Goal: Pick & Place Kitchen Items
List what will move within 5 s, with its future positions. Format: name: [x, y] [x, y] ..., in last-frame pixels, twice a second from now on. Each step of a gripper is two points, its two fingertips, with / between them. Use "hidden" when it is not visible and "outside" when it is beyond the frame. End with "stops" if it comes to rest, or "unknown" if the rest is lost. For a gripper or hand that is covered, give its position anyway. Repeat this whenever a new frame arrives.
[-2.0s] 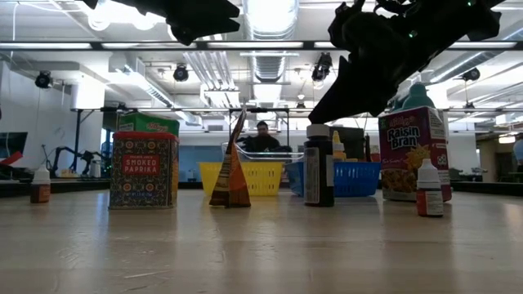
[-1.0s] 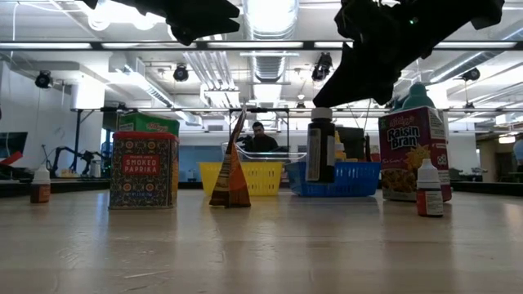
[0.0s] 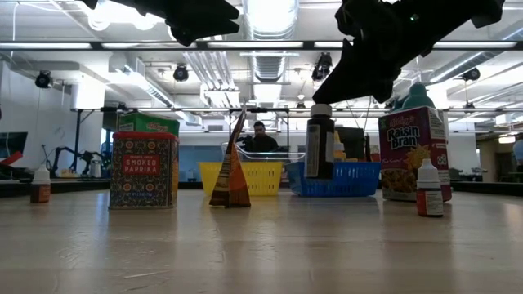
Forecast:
dark bottle with white cap: [320, 142] [317, 136] [316, 107] [314, 105] [311, 109] [311, 132] [312, 147] [313, 160] [315, 168] stops
robot's right gripper: [314, 101]/[315, 103] [313, 96]/[314, 98] [316, 68]/[316, 70] [315, 63]/[316, 65] [312, 77]/[313, 79] [310, 105]/[311, 106] [307, 120]/[309, 120] [308, 131]/[309, 131] [309, 141]/[311, 141] [308, 134]/[313, 135] [315, 66]/[318, 69]

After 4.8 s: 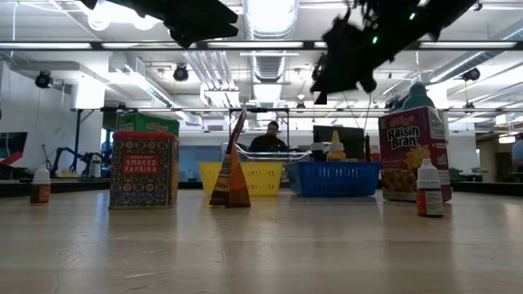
robot's right gripper: [310, 93]/[315, 96] [324, 38]/[325, 41] [333, 12]/[333, 18] outside/[388, 9] [434, 68]/[427, 76] [445, 114]/[439, 117] [439, 135]/[427, 139] [430, 153]/[421, 155] [431, 178]/[420, 180] stops

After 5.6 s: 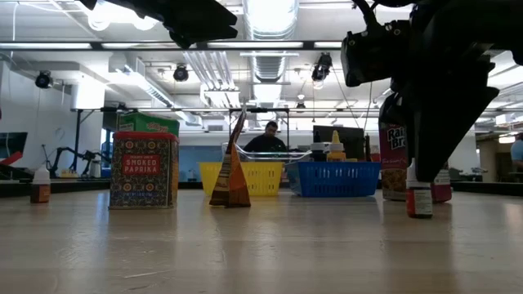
small dropper bottle with red label: [419, 189] [419, 189] [403, 184] [361, 169] [320, 155] hidden hidden hidden hidden hidden hidden
robot's right gripper: [421, 180]/[416, 181] [419, 186]/[412, 188] [417, 187]/[413, 188] [364, 142]/[363, 144] [315, 133]/[317, 134] [311, 148]/[313, 149] [317, 157]/[319, 157] [330, 174]/[332, 174] [331, 176]/[335, 176] [327, 170]/[332, 170] [318, 138]/[321, 139]

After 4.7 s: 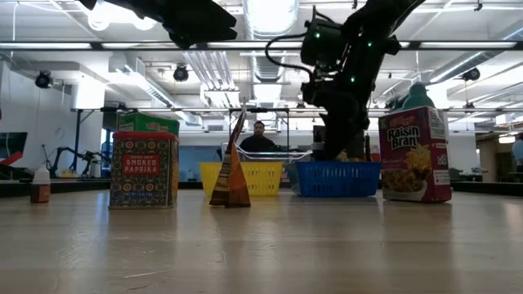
robot's left gripper: [235, 35]/[234, 23] [235, 35]/[234, 23] [235, 35]/[234, 23] [234, 36]/[234, 25] [234, 37]/[233, 25] [223, 50]/[221, 36] outside [106, 28]/[97, 19] [62, 82]/[64, 84] [45, 137]/[44, 142] [49, 155]/[45, 158]
robot's right gripper: [325, 159]/[329, 160] [313, 119]/[315, 121] [330, 52]/[329, 56] [384, 17]/[384, 17] [420, 47]/[420, 47] [430, 55]/[430, 55] stops

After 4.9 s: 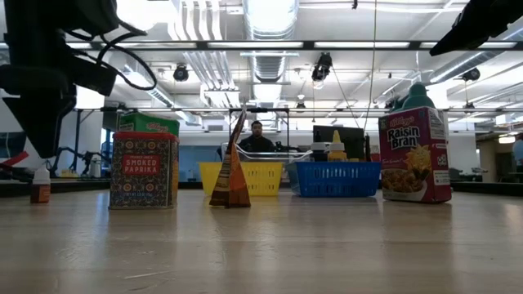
small dropper bottle with orange label: [41, 185] [41, 185] [41, 185] [41, 185] [41, 185] [55, 163] [78, 126] [101, 90] [176, 72] [252, 55] [277, 152]
robot's left gripper: [52, 153]/[48, 155] [44, 168]/[40, 173] [49, 172]/[45, 176] [44, 173]/[41, 175] [43, 173]/[41, 175] [43, 174]/[41, 175] [63, 152]/[60, 152] [103, 81]/[101, 75] [182, 8]/outside [248, 54]/[245, 45] [270, 144]/[271, 141]

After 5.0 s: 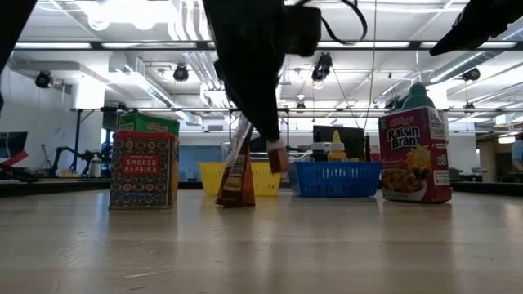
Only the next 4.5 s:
small dropper bottle with orange label: [277, 152] [284, 182] [286, 184] [285, 186] stops
robot's left gripper: [270, 144]/[271, 141] [279, 170]/[281, 170] [277, 173]/[279, 173] [278, 173]/[278, 173] [277, 174]/[276, 173] [272, 126]/[270, 120] [253, 0]/outside [197, 17]/[196, 7] [169, 40]/[167, 30] [152, 61]/[148, 53]
robot's right gripper: [430, 55]/[430, 55] [430, 55]/[430, 55] [430, 55]/[430, 55] [430, 55]/[430, 55] [430, 55]/[430, 55] [430, 55]/[430, 55] [429, 54]/[429, 54] outside [336, 31]/[334, 37] [302, 82]/[302, 90]

